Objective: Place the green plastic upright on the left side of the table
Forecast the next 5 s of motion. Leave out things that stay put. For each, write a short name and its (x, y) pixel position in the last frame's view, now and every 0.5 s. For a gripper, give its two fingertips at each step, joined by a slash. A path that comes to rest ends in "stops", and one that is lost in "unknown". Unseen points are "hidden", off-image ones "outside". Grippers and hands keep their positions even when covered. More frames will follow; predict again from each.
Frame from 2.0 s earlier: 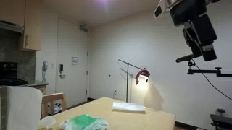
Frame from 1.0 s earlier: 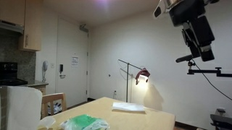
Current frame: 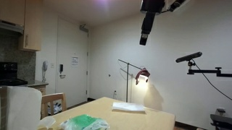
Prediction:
gripper: (141, 43)/(142, 45) (140, 45)/(141, 46) (125, 60)/(127, 62) (115, 75)/(121, 76) (117, 86)/(126, 86) (117, 87)/(126, 87) (118, 98)/(126, 96) (117, 105)/(125, 103) (113, 105)/(119, 108) (109, 114)/(113, 123) (108, 120)/(111, 129)

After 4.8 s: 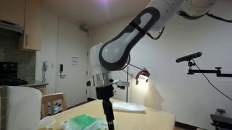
gripper: (108, 120)/(111, 129) (108, 120)/outside (100, 124)/outside (90, 127)/outside outside outside outside outside outside outside outside

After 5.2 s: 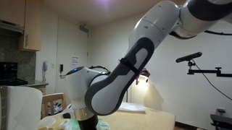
green plastic bag of cotton balls: (85, 127) (85, 127) (85, 128) (82, 126) (77, 121) (76, 120) (72, 119) (53, 112) (38, 111) (31, 113) (20, 115)
gripper: outside outside outside outside (74, 107)/(74, 107) (74, 107)/(74, 107) (71, 106)/(71, 106) (49, 83)/(49, 83) (40, 74)/(40, 75) (18, 78)/(18, 78) outside

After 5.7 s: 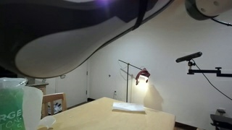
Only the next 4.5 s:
green plastic bag of cotton balls: (7, 116) (5, 120) (1, 122) stops
gripper: outside outside outside outside outside (33, 81)/(46, 104) (79, 88)/(89, 109) (100, 95)/(108, 116) (70, 100)/(78, 124) (74, 96)/(72, 118)

